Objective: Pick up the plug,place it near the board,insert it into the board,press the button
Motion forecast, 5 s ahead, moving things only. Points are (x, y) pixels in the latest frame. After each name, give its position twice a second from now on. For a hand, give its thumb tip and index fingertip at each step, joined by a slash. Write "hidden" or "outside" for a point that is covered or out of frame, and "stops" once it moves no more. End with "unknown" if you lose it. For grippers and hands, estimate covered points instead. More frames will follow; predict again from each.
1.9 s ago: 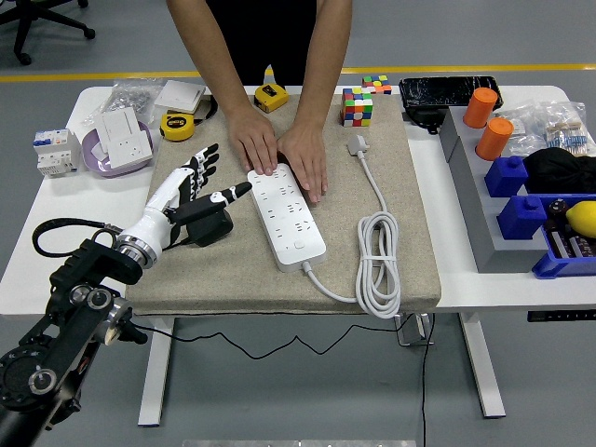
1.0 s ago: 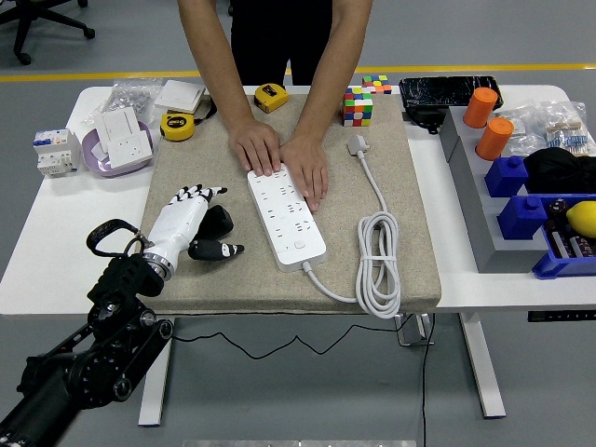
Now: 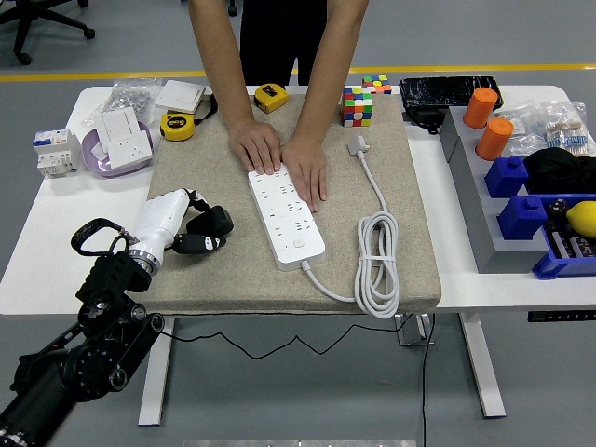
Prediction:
black power adapter plug: (210, 225) (210, 218) (238, 197) (266, 202) (258, 206) (256, 210) (256, 209) (257, 206) (253, 199) (250, 206) (251, 210)
white and black robot hand: (225, 241)/(212, 210) (228, 233)/(210, 204) (256, 213)/(238, 183) (281, 220)/(268, 186) (272, 223)/(259, 189) (271, 227)/(259, 192) (272, 226)/(260, 192) (272, 225)/(261, 190) (268, 217)/(258, 182) (264, 224)/(255, 188) (264, 228)/(258, 193)

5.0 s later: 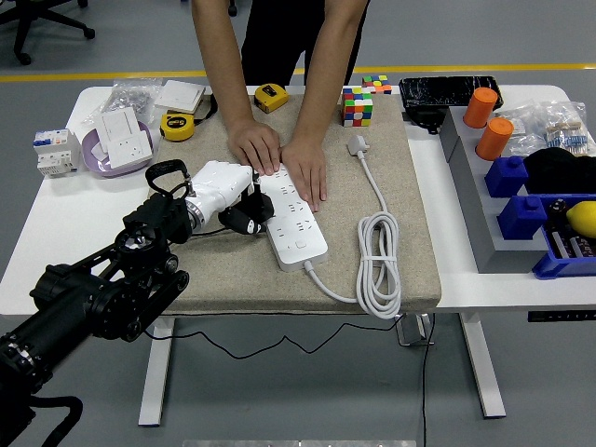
white and black robot hand: (264, 228)/(258, 193) (265, 228)/(259, 193) (264, 229)/(258, 193) (263, 229)/(260, 192) (263, 228)/(264, 192) (264, 226)/(272, 189) (268, 230)/(283, 182) (292, 199)/(286, 153) (284, 181)/(264, 150) (255, 211)/(237, 193) (273, 224)/(254, 200)

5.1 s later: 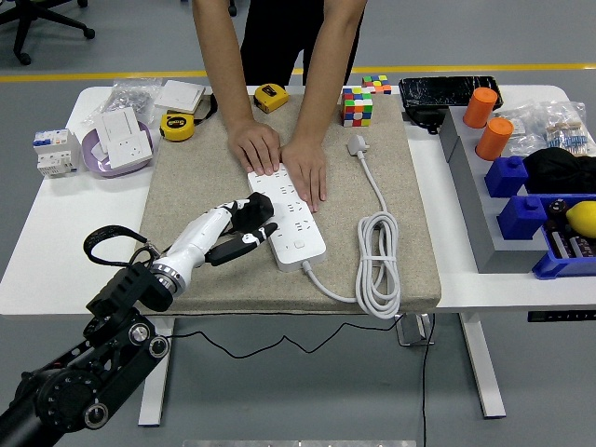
white and black robot hand: (277, 225)/(258, 199) (286, 225)/(267, 197) (297, 228)/(277, 197) (301, 231)/(282, 198) (306, 236)/(287, 202) (314, 240)/(294, 206) (372, 244)/(369, 205) (311, 277)/(321, 238) (298, 272)/(315, 239) (297, 272)/(313, 240) (289, 271)/(305, 241)

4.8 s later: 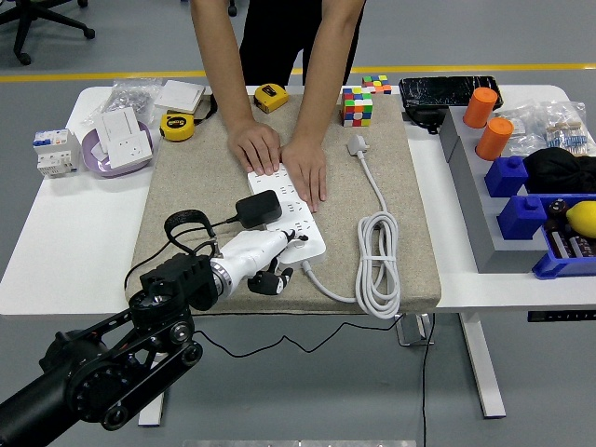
white and black robot hand: (292, 270)/(307, 238) (286, 273)/(303, 244) (283, 275)/(302, 245) (310, 249)/(324, 212) (320, 256)/(313, 197) (305, 267)/(304, 223) (296, 264)/(307, 242) (292, 264)/(304, 243) (287, 265)/(300, 243) (285, 268)/(301, 244) (289, 228)/(302, 204)

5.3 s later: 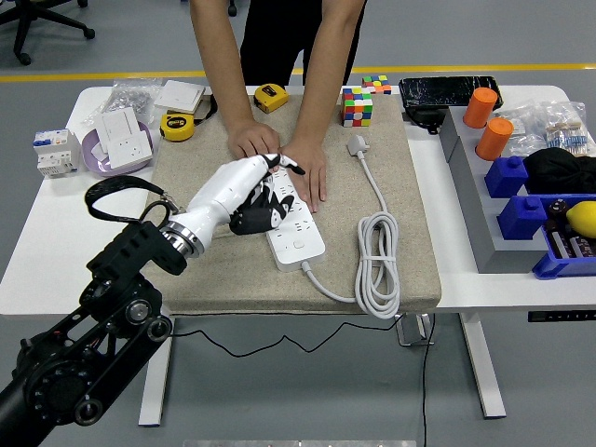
white and black robot hand: (292, 197)/(304, 173) (230, 127)/(214, 87) (33, 78)/(93, 48) (0, 112)/(60, 85) (0, 105)/(51, 144) (0, 101)/(49, 138) (0, 93)/(46, 131) (0, 96)/(40, 127) (0, 93)/(46, 112) (0, 104)/(62, 60) (11, 93)/(75, 61)

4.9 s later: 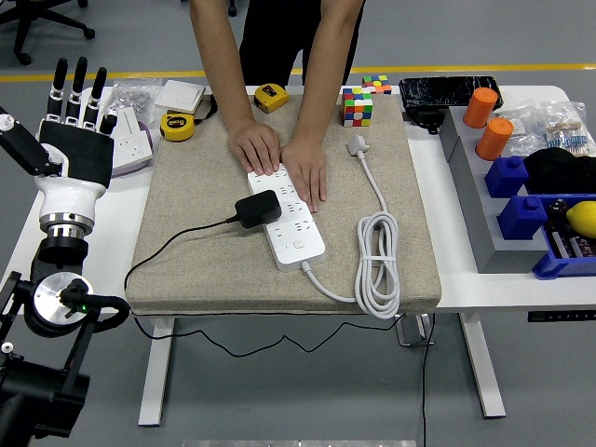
black power adapter plug: (258, 209) (258, 209) (258, 209) (258, 209) (258, 209) (258, 208) (257, 207) (257, 210) (258, 212) (260, 210) (238, 190)
white and black robot hand: (0, 104)/(62, 60) (81, 73)/(130, 73) (233, 149)/(214, 120) (278, 227)/(259, 177) (284, 235)/(264, 191) (272, 223)/(254, 188) (262, 224)/(245, 193) (265, 228)/(249, 196) (266, 230)/(251, 198) (267, 227)/(253, 197) (246, 207)/(232, 179)

